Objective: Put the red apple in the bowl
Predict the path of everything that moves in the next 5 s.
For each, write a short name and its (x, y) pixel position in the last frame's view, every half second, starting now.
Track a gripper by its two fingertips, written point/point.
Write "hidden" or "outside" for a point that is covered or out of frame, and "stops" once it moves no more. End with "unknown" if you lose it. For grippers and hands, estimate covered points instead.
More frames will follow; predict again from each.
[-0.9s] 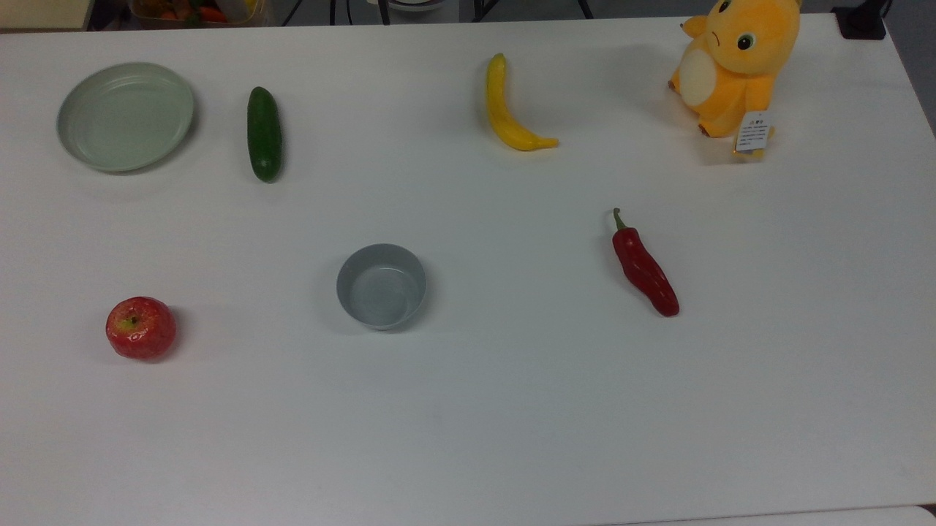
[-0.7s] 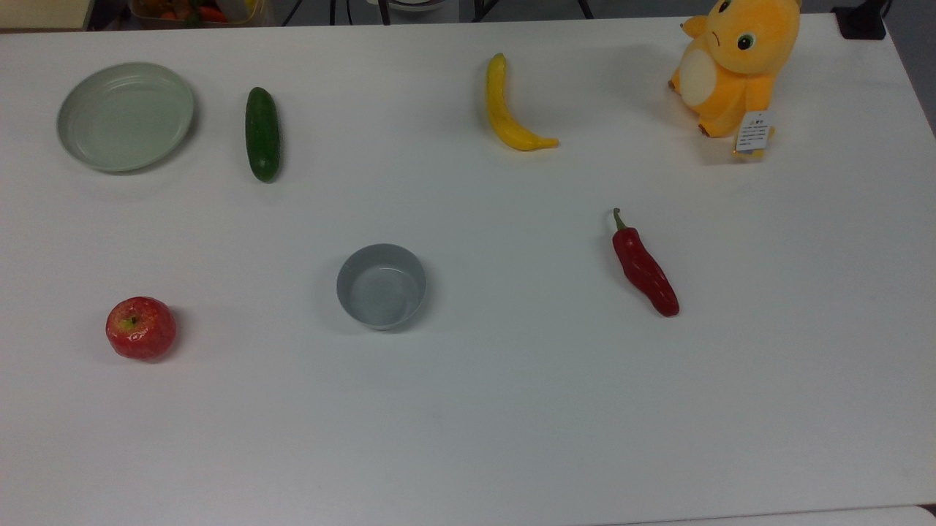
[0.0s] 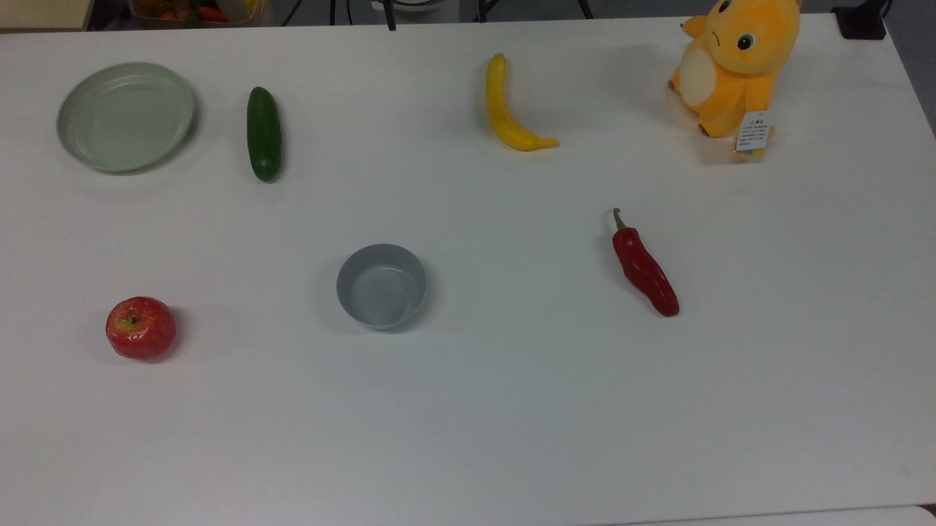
red apple: (142, 329) (142, 329) (142, 329) (142, 329) (142, 329) (142, 329) (142, 329) (142, 329) (140, 330) (125, 321) (115, 279)
gripper: (396, 25)/(478, 18) (424, 68)/(502, 59) (400, 114)/(480, 107) (227, 126)/(312, 123) (92, 202)/(180, 206) (90, 267)/(171, 272) (100, 303)/(178, 308) (102, 323)/(177, 327) (111, 328)/(170, 330) (103, 325)/(163, 328) (82, 282)/(150, 287)

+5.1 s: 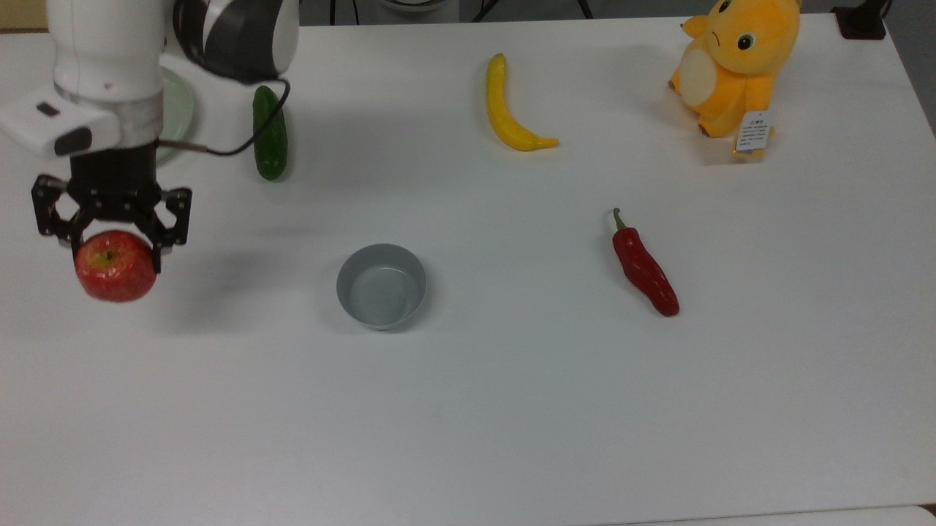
red apple: (116, 266) (203, 175) (312, 154) (364, 196) (379, 246) (381, 279) stops
gripper: (83, 266)/(153, 270) (168, 169)/(237, 172) (284, 151)/(348, 152) (338, 191)/(396, 189) (351, 245)/(405, 241) (354, 280)/(407, 276) (349, 282)/(408, 277) (342, 280)/(410, 275) (321, 202)/(397, 206) (334, 42)/(417, 48) outside

